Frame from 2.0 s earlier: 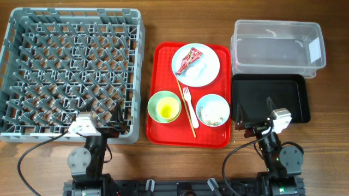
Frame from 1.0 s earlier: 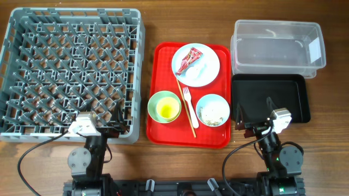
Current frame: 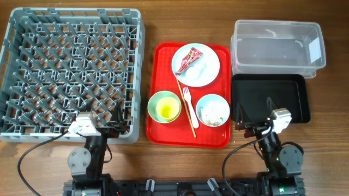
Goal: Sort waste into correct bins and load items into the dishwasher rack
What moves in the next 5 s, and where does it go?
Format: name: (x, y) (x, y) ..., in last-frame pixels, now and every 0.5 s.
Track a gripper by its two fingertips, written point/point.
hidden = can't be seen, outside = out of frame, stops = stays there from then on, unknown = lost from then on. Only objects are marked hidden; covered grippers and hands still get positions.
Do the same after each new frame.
crumpled white tissue: (195, 71) (195, 71) (195, 71) (195, 71) (195, 71) (195, 71) hidden hidden hidden (270, 50) (271, 49)
robot's left gripper: (90, 104)/(117, 103) (89, 104)/(117, 102) (86, 95)/(114, 89) (87, 98)/(115, 90) stops
robot's right gripper: (239, 103)/(266, 98) (240, 102)/(268, 97) (242, 78)/(272, 74) (235, 72)/(263, 69) (201, 40)/(231, 36) (184, 59)/(209, 61) (188, 70)/(208, 75) (198, 75)/(199, 75) (253, 30)/(260, 34) (236, 18)/(260, 33) (186, 43)/(207, 50)

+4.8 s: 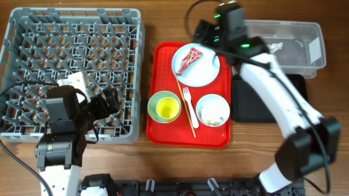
red wrapper: (189, 60) (189, 60) (190, 69) (192, 73) (224, 62) (260, 60) (270, 63) stops
robot's right gripper: (195, 31)/(219, 39) (183, 57)/(201, 65) (185, 66)/(196, 71) (191, 72)/(192, 72) (224, 48)/(224, 48) (253, 32)/(269, 44) (250, 64)/(271, 72) (209, 99)/(227, 99) (195, 107)/(204, 107) (196, 107)/(202, 108) (200, 111)/(200, 111)

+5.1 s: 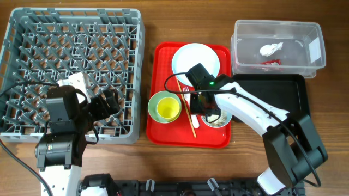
light blue bowl: (216, 111) (233, 100) (250, 90) (255, 88) (262, 81) (271, 75) (272, 71) (272, 73) (268, 77) (263, 75) (261, 79)
rice and food scraps: (216, 114) (233, 104) (251, 93) (258, 92) (266, 93) (273, 101) stops
robot's right gripper: (200, 111)/(200, 111) (203, 101)/(204, 101) (238, 81)/(239, 81) (249, 80)/(249, 80) (270, 71)/(270, 71) (282, 64)/(282, 64) (284, 61)/(284, 61) (284, 60)/(284, 61) (271, 76)/(271, 76) (268, 67)/(268, 67) (267, 67)/(267, 67)

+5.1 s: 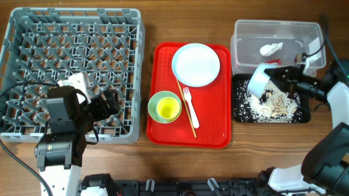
light blue bowl: (261, 79) (246, 55) (203, 48) (200, 61) (200, 66) stops
yellow cup: (167, 108) (167, 108) (167, 108) (167, 108) (167, 108) (167, 108) (168, 106) (168, 95) (169, 84) (169, 76) (168, 78)
robot's left gripper: (89, 99)/(116, 92) (89, 99)/(116, 92) (89, 99)/(116, 92) (89, 99)/(116, 92) (89, 100)/(116, 93) (89, 100)/(116, 93) (89, 100)/(116, 93) (90, 99)/(117, 92) (127, 79)/(144, 79) (149, 76)/(151, 88) (164, 74)/(164, 95)
robot's right gripper: (264, 72)/(264, 72) (239, 55)/(239, 55) (190, 54)/(190, 54) (189, 69)/(191, 68) (184, 70)/(192, 68) (179, 95)/(186, 93) (178, 108)/(181, 107) (183, 96)/(184, 96) (193, 73)/(194, 73) (179, 76)/(180, 76) (178, 79)/(178, 79)

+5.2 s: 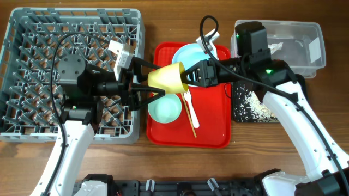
yellow cup: (168, 79) (168, 79) (168, 79) (165, 77) (147, 72) (97, 82) (86, 97) (88, 105) stops
robot's left gripper: (163, 71)/(163, 93) (172, 73)/(173, 94) (172, 74)/(173, 88) (172, 75)/(174, 86) (140, 74)/(148, 74) (88, 88)/(100, 80) (79, 104)/(93, 95) (78, 111)/(96, 100) (77, 103)/(101, 88) (129, 85)/(156, 83) (172, 106)/(192, 113)
robot's right gripper: (178, 79)/(178, 79) (178, 79)/(178, 79) (178, 79)/(178, 79) (177, 79)/(179, 79) (189, 72)/(195, 74) (211, 77)/(220, 79) (215, 79)/(224, 81) (215, 80)/(225, 82) (209, 80)/(231, 84) (233, 76)/(260, 86) (239, 77)/(266, 88)

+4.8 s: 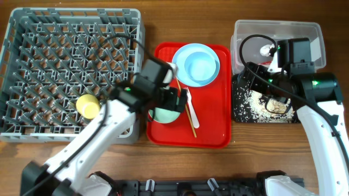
green bowl: (165, 107) (165, 107) (167, 102) (147, 86) (127, 71) (115, 63) (112, 67) (105, 68) (102, 78) (101, 80) (101, 81)
robot's left gripper: (162, 94)/(187, 101) (176, 116)/(185, 119) (185, 105)/(185, 105) (138, 62)/(138, 62) (112, 57)/(112, 57) (115, 58)/(115, 58) (113, 63)/(113, 63) (109, 69)/(109, 68) (92, 90)/(101, 73) (85, 83)/(95, 67) (123, 66)/(146, 64)
robot's right gripper: (239, 77)/(266, 88) (239, 78)/(267, 89) (239, 79)/(267, 90) (240, 80)/(267, 90) (240, 80)/(267, 90) (240, 80)/(267, 90) (240, 80)/(267, 91) (240, 80)/(267, 91) (240, 80)/(267, 91) (240, 80)/(267, 91) (246, 85)/(273, 97)

